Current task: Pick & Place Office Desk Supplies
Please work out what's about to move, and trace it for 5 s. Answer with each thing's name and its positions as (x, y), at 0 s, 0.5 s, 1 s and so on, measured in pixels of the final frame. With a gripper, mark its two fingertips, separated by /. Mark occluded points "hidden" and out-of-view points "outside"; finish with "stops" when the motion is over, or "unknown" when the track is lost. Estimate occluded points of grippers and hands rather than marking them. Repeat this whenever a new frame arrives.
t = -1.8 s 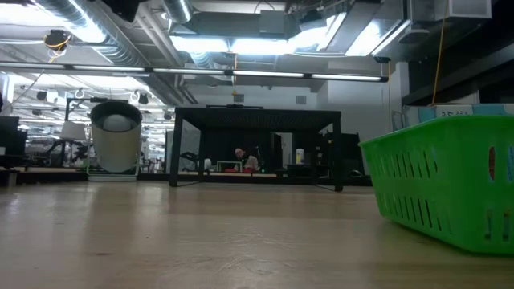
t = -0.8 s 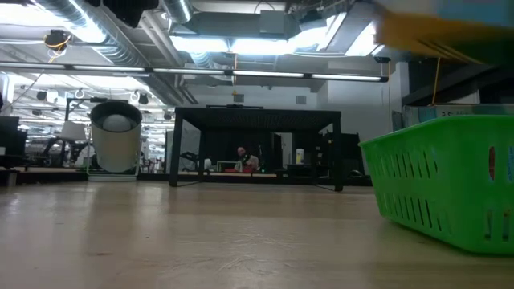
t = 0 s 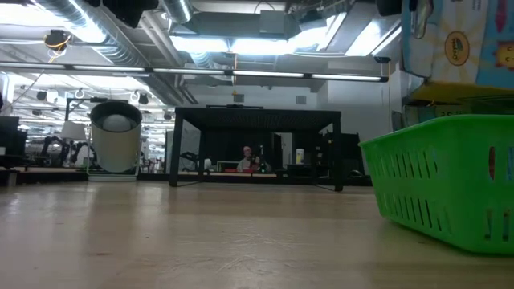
green plastic basket: (447, 181) (463, 181) (458, 181) (453, 183) stops
colorful Crayola box: (459, 51) hidden (491, 96) (483, 139) (482, 159) stops
light blue and white box: (456, 157) (466, 161) (458, 160) (441, 161) stops
robot's left gripper: (153, 3)/outside (153, 3)/outside (153, 3)/outside (153, 3)/outside (153, 3)/outside (135, 33)/(126, 25) (90, 66)/(80, 55) (68, 78)/(59, 69) outside outside outside
robot's right gripper: outside outside outside outside outside/(499, 123) outside outside outside outside outside outside

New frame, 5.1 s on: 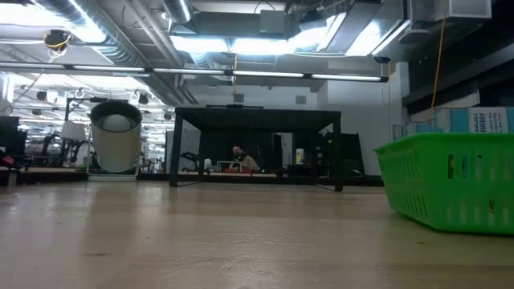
black plastic basket: hidden hidden hidden (44, 64) (181, 28) (143, 48) (135, 169) (139, 171) (144, 173) (150, 174) (159, 174)
robot's left gripper: outside outside outside (25, 76)/(24, 76) (146, 48)/(146, 48) (129, 80)/(128, 80) (132, 144)/(132, 144) (140, 150)/(138, 146) (167, 90)/(171, 76) (95, 86)/(110, 71) (65, 163)/(84, 154)

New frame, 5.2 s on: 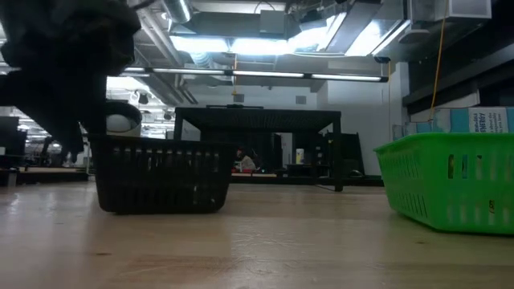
black plastic basket: (162, 174) (162, 174) (137, 168) (112, 162) (101, 168) (92, 172) (92, 171) (92, 170) (115, 134) (154, 73) (191, 49)
robot's left gripper: (70, 153)/(89, 141) (105, 138)/(125, 125) (97, 159)/(117, 150) (101, 162)/(108, 159) (96, 166)/(99, 166) (103, 160)/(110, 156) (99, 163)/(103, 161) (89, 184)/(93, 184) (102, 160)/(102, 160) (149, 53)/(149, 53) (185, 65)/(185, 65)
robot's right gripper: outside (332, 1)/outside (332, 3)/(351, 1) (333, 5)/(352, 3) (333, 6)/(352, 4) (333, 6)/(352, 5) (333, 7)/(352, 6) (332, 8)/(351, 7) (332, 8)/(351, 7) (327, 11)/(347, 10) outside

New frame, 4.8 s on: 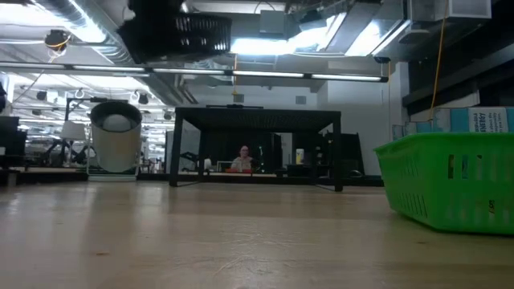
black plastic basket: (177, 37) (212, 67) (225, 88) (222, 95) (216, 96) stops
robot's left gripper: (177, 52)/(177, 52) (205, 79)/(205, 79) (217, 97)/(217, 97) (211, 105)/(211, 105) (202, 108)/(203, 108) (203, 108)/(203, 108) (201, 96)/(207, 92) (204, 99)/(206, 98) (218, 71)/(220, 68) (246, 70)/(246, 70) (183, 61)/(183, 61)
robot's right gripper: outside outside outside (317, 5)/(338, 6) (317, 5)/(338, 6) (316, 7)/(337, 8) (315, 8)/(336, 9) (312, 17)/(334, 17) (312, 17)/(333, 17) (307, 21)/(330, 21) (316, 48)/(336, 42)

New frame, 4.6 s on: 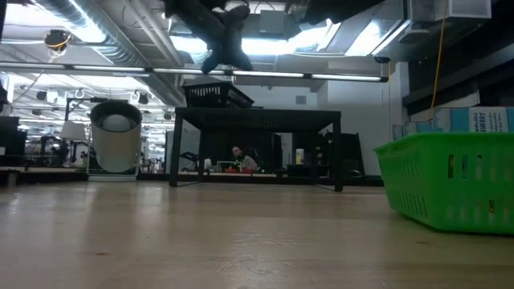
robot's left gripper: (248, 69)/(248, 69) (163, 64)/(163, 64) (154, 106)/(154, 106) (174, 102)/(174, 102) (187, 99)/(187, 99) (194, 97)/(194, 97) (178, 84)/(179, 84) outside (148, 64)/(148, 64) (142, 88)/(142, 88) (145, 90)/(145, 90)
robot's right gripper: (308, 21)/(330, 22) (317, 55)/(337, 49) (314, 56)/(333, 50) (311, 58)/(331, 52) (311, 58)/(331, 52) (310, 58)/(331, 52) (310, 57)/(330, 52) (291, 20)/(316, 19) outside outside outside

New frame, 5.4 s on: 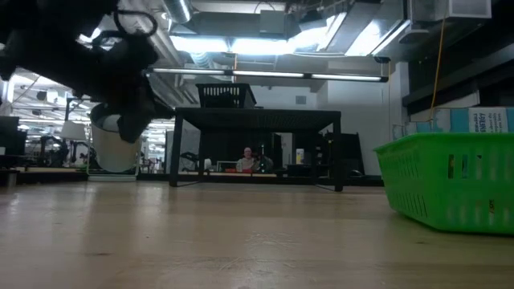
robot's left gripper: (174, 114)/(174, 114) (240, 75)/(240, 75) (263, 94)/(262, 94) (227, 110)/(226, 110) (213, 115)/(213, 115) (207, 127)/(207, 127) (207, 127)/(207, 127) (201, 132)/(201, 132) (202, 133)/(202, 133) (196, 142)/(196, 142) (193, 144)/(193, 144)
robot's right gripper: outside outside outside (488, 59)/(483, 68) outside outside outside outside outside outside outside

